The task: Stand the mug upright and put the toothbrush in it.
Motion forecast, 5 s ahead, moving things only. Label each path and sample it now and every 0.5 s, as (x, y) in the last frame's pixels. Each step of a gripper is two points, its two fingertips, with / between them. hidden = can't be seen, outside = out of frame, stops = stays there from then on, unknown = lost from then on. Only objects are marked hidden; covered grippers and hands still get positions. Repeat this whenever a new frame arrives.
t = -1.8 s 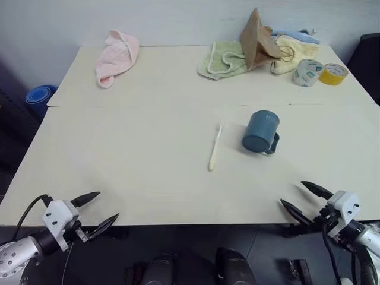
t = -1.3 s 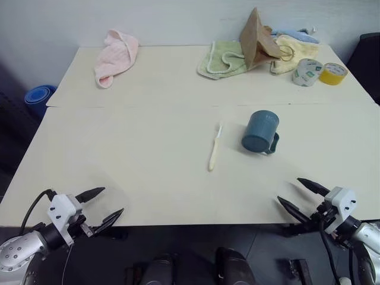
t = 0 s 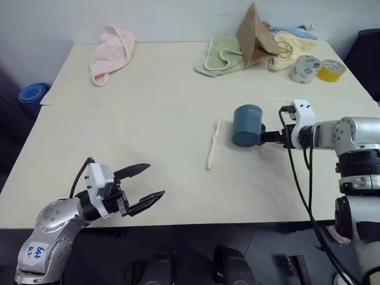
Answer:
blue mug: (248, 126) (244, 127) (233, 139) (259, 171) (246, 189) (220, 198) (210, 201) (210, 201) (214, 196) (214, 195) (217, 192)
cream toothbrush: (213, 145) (210, 145) (210, 145) (212, 145) (214, 145) (216, 145) (216, 145) (216, 145) (220, 146) stops
left gripper: (151, 165)/(165, 191) (155, 162)/(169, 188) (142, 153)/(159, 176) (125, 157)/(143, 177) (131, 156)/(147, 178) (134, 164)/(148, 186) (137, 176)/(150, 201) (191, 206)/(176, 241) (205, 198)/(191, 223) (213, 168)/(212, 170) (213, 182)/(208, 193)
right gripper: (259, 138)/(259, 135) (258, 132)/(258, 130) (249, 127)/(247, 131) (285, 139)/(270, 165) (290, 140)/(270, 160) (268, 164)/(269, 195) (241, 175)/(250, 210) (283, 183)/(286, 216) (284, 176)/(282, 209) (286, 175)/(281, 206) (283, 180)/(278, 212)

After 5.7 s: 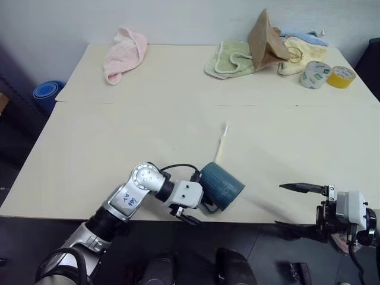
blue mug: (220, 187) (222, 180) (194, 136) (177, 148) (162, 144) (158, 144) (152, 145) (145, 147) stops
cream toothbrush: (221, 147) (219, 146) (220, 146) (218, 146) (218, 146) (216, 146) (213, 145) (204, 133) (169, 74) (126, 90) (129, 146)
left gripper: (214, 201)/(204, 224) (217, 202)/(216, 205) (201, 154)/(202, 158) (188, 164)/(189, 167) (163, 163)/(173, 180) (142, 171)/(152, 194) (132, 170)/(142, 198) (124, 169)/(139, 194) (101, 154)/(122, 173) (92, 153)/(115, 166) (94, 156)/(116, 172)
right gripper: (279, 186)/(274, 221) (280, 188)/(274, 222) (279, 181)/(271, 214) (275, 173)/(267, 205) (272, 170)/(263, 201) (253, 162)/(249, 182) (209, 145)/(214, 147) (197, 126)/(200, 128) (166, 68)/(161, 72) (127, 88)/(121, 94) (139, 91)/(125, 118)

